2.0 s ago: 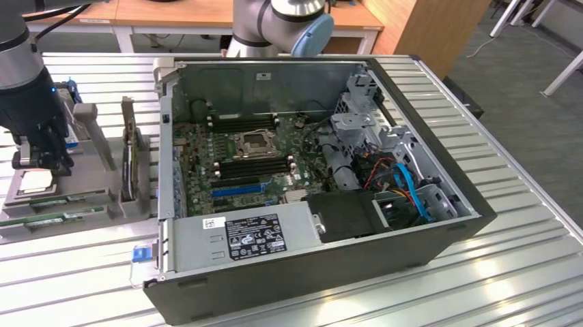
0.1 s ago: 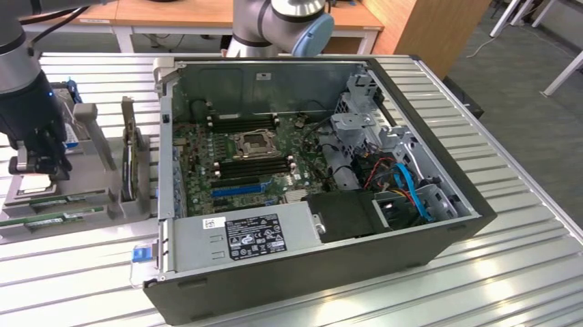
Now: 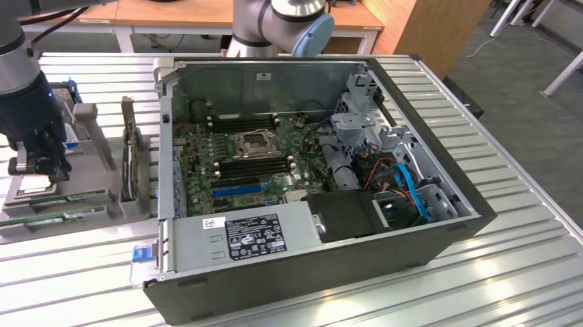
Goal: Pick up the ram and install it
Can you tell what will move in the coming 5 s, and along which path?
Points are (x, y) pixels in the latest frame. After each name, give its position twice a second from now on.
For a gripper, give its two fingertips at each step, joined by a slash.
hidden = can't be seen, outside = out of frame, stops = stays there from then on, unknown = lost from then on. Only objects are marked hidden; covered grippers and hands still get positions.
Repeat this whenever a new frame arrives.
robot gripper: (52, 183)/(59, 171) (50, 186)/(58, 174) (49, 188)/(56, 177) (47, 191)/(55, 179) (46, 194)/(54, 181) (45, 196)/(53, 184) (45, 198)/(52, 186) (45, 199)/(52, 187) (45, 201)/(53, 188) stops

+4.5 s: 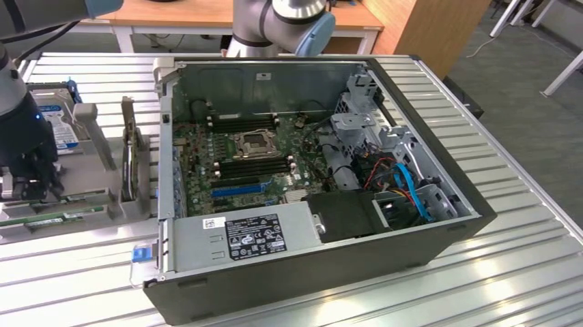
robot gripper: (46, 202)/(53, 189) (47, 204)/(55, 191) (49, 206)/(56, 193) (50, 208)/(57, 195) (51, 209)/(57, 196) (51, 211)/(58, 198) (52, 213)/(58, 199) stops

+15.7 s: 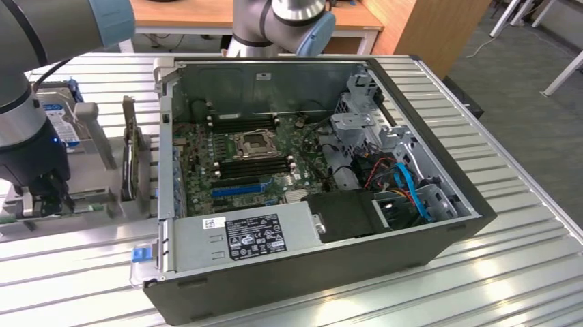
green RAM stick: (51, 213) (49, 212) (47, 209) (44, 204) (40, 199) (36, 193) (31, 187) (27, 181) (23, 175) (19, 169) (16, 163)
robot gripper: (59, 213)/(60, 210) (58, 211)/(58, 208) (55, 208)/(56, 204) (52, 203)/(53, 200) (48, 198)/(49, 195) (44, 192)/(45, 188) (39, 186)/(40, 182) (35, 179)/(36, 176) (31, 173)/(32, 170) (27, 167)/(28, 164) (23, 162)/(24, 158)

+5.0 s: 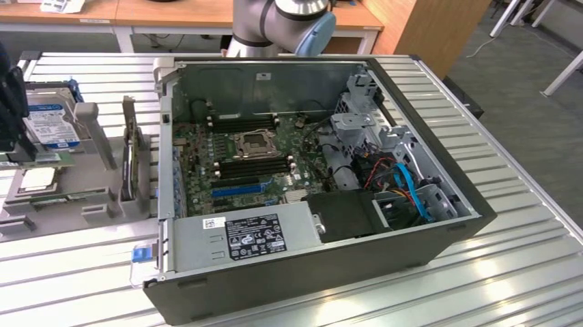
green RAM stick: (16, 163) (11, 156) (8, 149) (5, 144) (4, 141) (4, 140) (4, 138) (4, 136) (9, 135) (22, 134) (35, 133)
robot gripper: (23, 162)/(24, 158) (18, 154)/(19, 151) (14, 148)/(15, 144) (11, 142)/(12, 138) (10, 139)/(11, 136) (9, 138)/(10, 134) (9, 136)/(10, 133) (8, 135)/(9, 131) (13, 133)/(14, 129) (26, 132)/(27, 128) (39, 131)/(40, 127)

